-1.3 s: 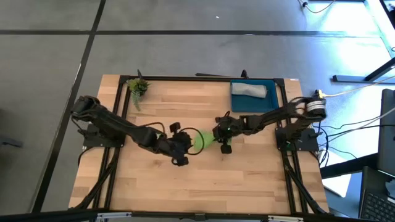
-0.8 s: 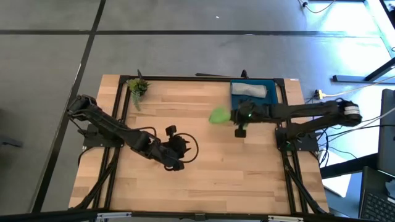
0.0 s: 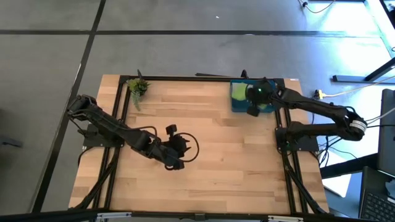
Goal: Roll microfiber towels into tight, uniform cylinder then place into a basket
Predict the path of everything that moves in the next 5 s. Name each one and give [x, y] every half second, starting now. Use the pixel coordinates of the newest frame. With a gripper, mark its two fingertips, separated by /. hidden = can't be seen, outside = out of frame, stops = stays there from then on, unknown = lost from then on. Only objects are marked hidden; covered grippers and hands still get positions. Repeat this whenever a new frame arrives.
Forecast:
green rolled towel: [249, 96] [249, 99] [248, 100] [246, 101] [244, 102] stops
blue basket: [254, 96] [254, 96] [253, 95] [250, 96] [247, 97] stops
gray rolled towel: [249, 90] [249, 90] [248, 90] [245, 90] [241, 91] stops
robot's left gripper: [190, 142]/[191, 147] [190, 142]/[191, 147] [190, 142]/[191, 147] [190, 141]/[191, 146] [191, 139]/[192, 144] [191, 139]/[192, 144] [191, 139]/[192, 144] [191, 139]/[192, 144] [191, 137]/[192, 141] [184, 124]/[184, 124] [182, 130]/[182, 130]
robot's right gripper: [248, 96]/[249, 95] [249, 99]/[250, 99] [243, 103]/[243, 102] [242, 104]/[242, 102] [241, 106]/[241, 99] [241, 102]/[242, 94] [240, 105]/[241, 97] [242, 104]/[243, 96] [232, 106]/[233, 99] [234, 97]/[234, 97] [242, 112]/[242, 111]

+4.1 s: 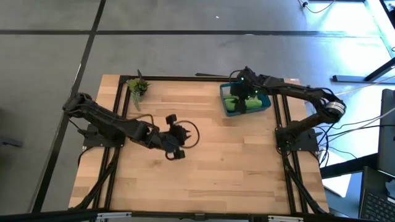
robot's left gripper: [191, 134]/[191, 137] [182, 122]/[182, 122] [180, 128]/[180, 128] [171, 120]/[171, 120] [162, 125]/[162, 125] [161, 125]/[161, 126] [161, 125]/[161, 125] [156, 120]/[156, 121] stops
robot's right gripper: [231, 104]/[232, 97] [236, 97]/[236, 96] [242, 115]/[242, 114] [242, 127]/[242, 126] [241, 130]/[241, 130] [241, 131]/[241, 130] [242, 130]/[241, 130] [247, 128]/[247, 127] [251, 126]/[251, 125] stops

